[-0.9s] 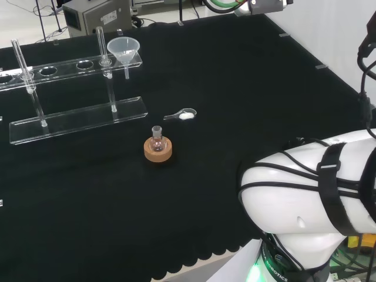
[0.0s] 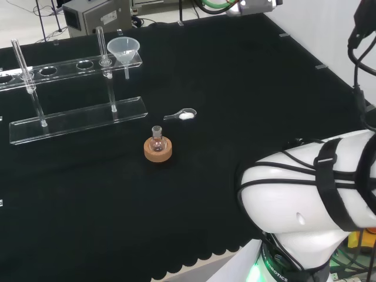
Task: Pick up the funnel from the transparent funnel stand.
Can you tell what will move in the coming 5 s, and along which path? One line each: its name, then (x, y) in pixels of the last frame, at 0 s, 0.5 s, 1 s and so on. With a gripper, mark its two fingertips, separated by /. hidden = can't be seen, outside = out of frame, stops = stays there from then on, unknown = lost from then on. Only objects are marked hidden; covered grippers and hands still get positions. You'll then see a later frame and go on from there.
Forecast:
robot gripper: outside outside outside outside (140, 21)/(151, 11) (126, 35)/(137, 23) (120, 46)/(131, 32) (119, 51)/(130, 36) (118, 54)/(130, 39) stops

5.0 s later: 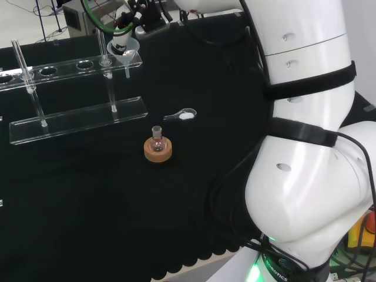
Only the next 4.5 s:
translucent plastic funnel: (124, 53) (124, 53) (124, 53) (124, 53) (125, 53) (125, 52) (124, 39) (125, 24) (129, 20) (135, 26)
robot gripper: (117, 53)/(129, 39) (114, 55)/(126, 40) (111, 59)/(126, 42) (114, 62)/(126, 44) (117, 65)/(126, 47) (122, 67)/(126, 49) (124, 59)/(126, 41) (122, 41)/(127, 25) (123, 36)/(131, 20) (126, 43)/(136, 26)

